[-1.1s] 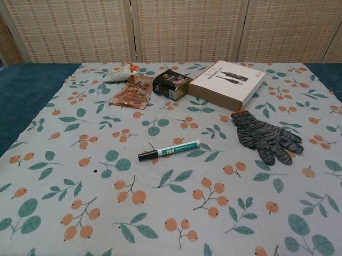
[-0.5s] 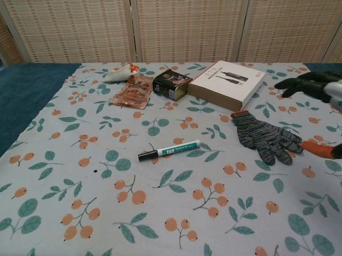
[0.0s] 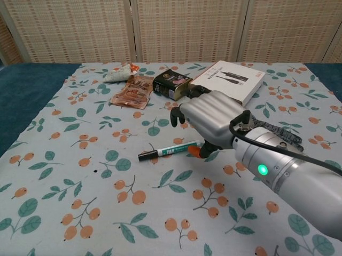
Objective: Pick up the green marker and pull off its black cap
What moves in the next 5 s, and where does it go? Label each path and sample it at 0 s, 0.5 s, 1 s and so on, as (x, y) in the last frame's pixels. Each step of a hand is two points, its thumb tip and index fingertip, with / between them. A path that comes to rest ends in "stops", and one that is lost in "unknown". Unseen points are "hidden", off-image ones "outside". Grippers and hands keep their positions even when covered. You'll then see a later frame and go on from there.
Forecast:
green marker: (176, 149) (176, 149) (176, 152) (175, 154) (173, 154) (172, 145) (174, 131) (172, 129) (167, 131) (164, 132) (161, 133)
black marker cap: (148, 156) (148, 156) (147, 158) (147, 162) (144, 159) (142, 146) (143, 129) (140, 127) (135, 127) (132, 128) (130, 127)
left robot hand: outside outside outside outside outside outside (61, 147)/(71, 137) (116, 142)/(119, 128) (133, 135)/(129, 130) (136, 134)/(132, 130) (137, 131)/(132, 127)
right robot hand: (189, 148)/(174, 126) (188, 154)/(178, 139) (184, 156)/(177, 147) (181, 158)/(175, 149) (179, 158)/(174, 149) (178, 150)/(174, 140) (180, 137)/(176, 125) (176, 136)/(174, 125) (171, 138)/(169, 126) (168, 140)/(166, 127) (165, 140)/(164, 128)

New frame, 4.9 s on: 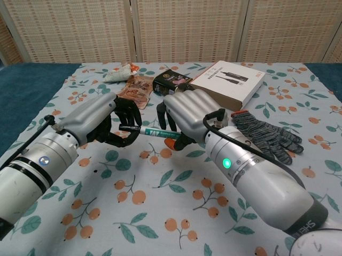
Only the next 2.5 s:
green marker: (161, 133) (159, 130) (162, 128) (172, 139) (180, 153) (181, 153)
black marker cap: (130, 129) (129, 122) (126, 117) (117, 123) (113, 139) (116, 141)
left robot hand: (137, 132)/(132, 129) (136, 127)/(131, 121) (133, 123)/(133, 115) (123, 129)/(125, 123) (107, 140)/(112, 125) (96, 133)/(105, 105)
right robot hand: (165, 141)/(164, 129) (164, 138)/(162, 126) (167, 136)/(166, 124) (178, 147)/(176, 135) (194, 156)/(185, 130) (206, 152)/(185, 105)

